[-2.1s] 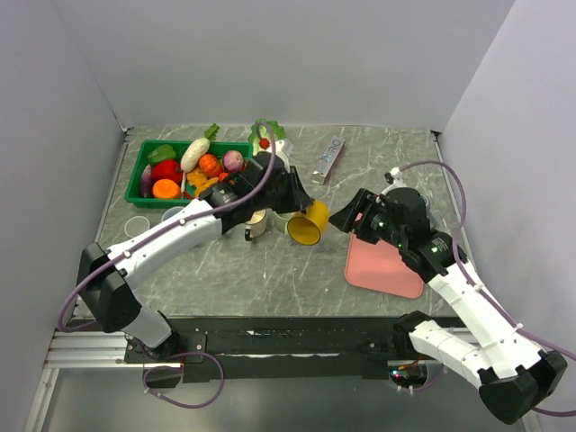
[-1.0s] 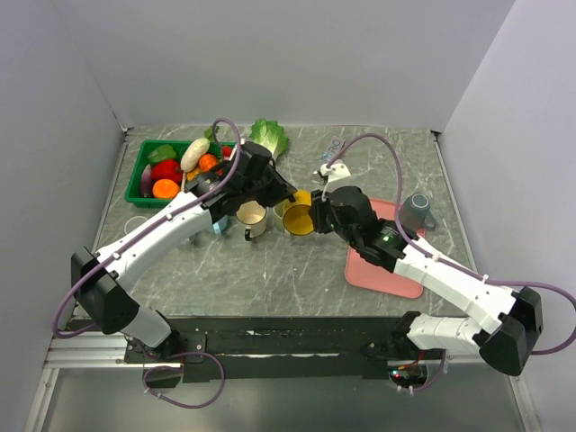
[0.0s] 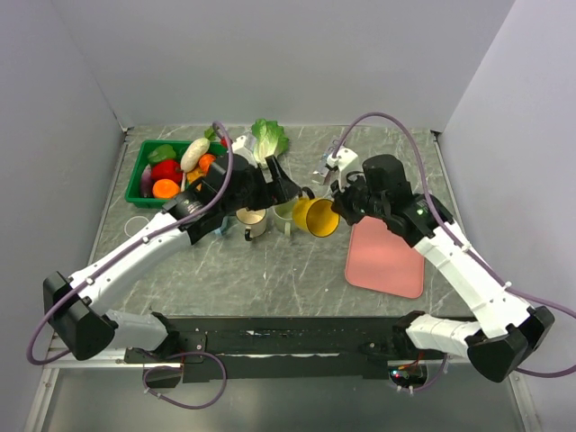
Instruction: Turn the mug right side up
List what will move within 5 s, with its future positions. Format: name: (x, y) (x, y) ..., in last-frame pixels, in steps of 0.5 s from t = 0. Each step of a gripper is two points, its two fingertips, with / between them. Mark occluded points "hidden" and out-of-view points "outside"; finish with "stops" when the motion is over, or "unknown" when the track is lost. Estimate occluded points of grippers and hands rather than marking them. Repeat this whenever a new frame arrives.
yellow mug: (315, 215) (327, 229) (325, 227) (320, 221) stops
dark grey-blue mug: hidden hidden hidden hidden hidden (415, 212) (415, 212) (415, 212) (414, 213) (407, 215) (404, 216)
robot's left gripper: (274, 196)/(299, 189) (271, 207)/(297, 209) (267, 209)/(293, 214) (266, 211)/(292, 217) (265, 211)/(291, 217) (258, 209)/(285, 216) (256, 214)/(282, 221) (255, 212)/(281, 222) (257, 214)/(282, 226) stops
robot's right gripper: (333, 206)/(333, 206) (340, 220)/(340, 220) (337, 217)/(337, 217) (330, 215)/(334, 209) (329, 213)/(347, 199) (385, 198)/(418, 196) (407, 211)/(440, 211) (409, 227)/(438, 221) (406, 222)/(430, 212) (397, 232)/(420, 223) (407, 228)/(417, 225)

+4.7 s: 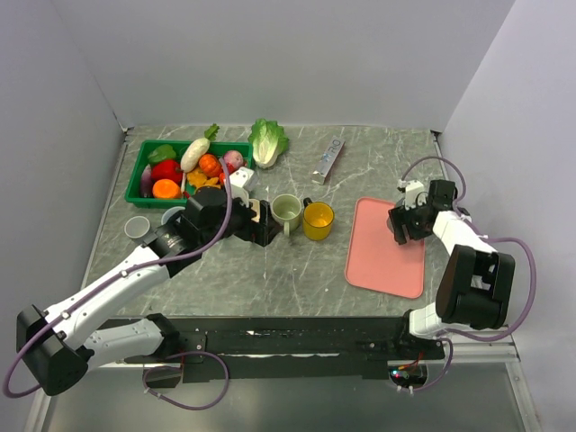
dark grey-blue mug: (405, 216) (403, 216) (398, 215) (391, 192) (368, 170) (354, 161) (353, 160) (298, 159) (193, 176) (96, 214) (101, 238)
robot's left gripper: (257, 214)/(282, 226) (256, 216)/(281, 229) (257, 217)/(282, 229) (276, 212)/(300, 218) (320, 195)/(337, 195) (338, 185)/(347, 178) (345, 181)/(346, 180) (299, 186)/(302, 185) (165, 181)/(168, 179) (111, 235)/(114, 232) (112, 253)/(115, 251)
robot's right gripper: (396, 238)/(418, 230) (413, 226)/(413, 226) (407, 223)/(410, 222) (397, 207)/(400, 208) (364, 189)/(366, 190) (353, 180)/(353, 181) (352, 175)/(352, 177) (341, 179)/(352, 193) (339, 187)/(353, 202) (340, 181)/(355, 198) (339, 182)/(355, 199)

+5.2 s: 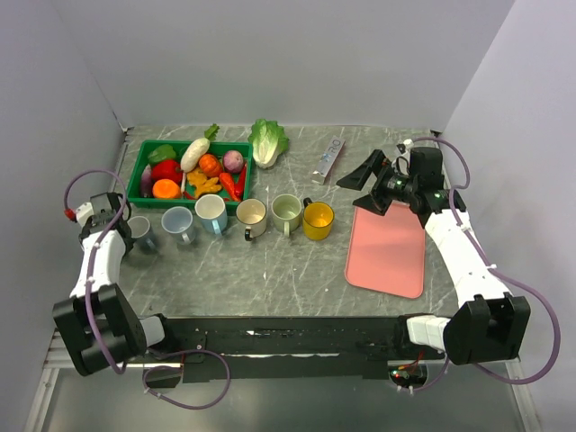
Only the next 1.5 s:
robot's left gripper: (115, 258)/(118, 256) (108, 259)/(122, 244) (105, 250)/(128, 225) (126, 233)/(151, 208)
robot's right gripper: (339, 183)/(354, 201) (340, 180)/(354, 199) (348, 176)/(365, 195) (382, 172)/(404, 193)

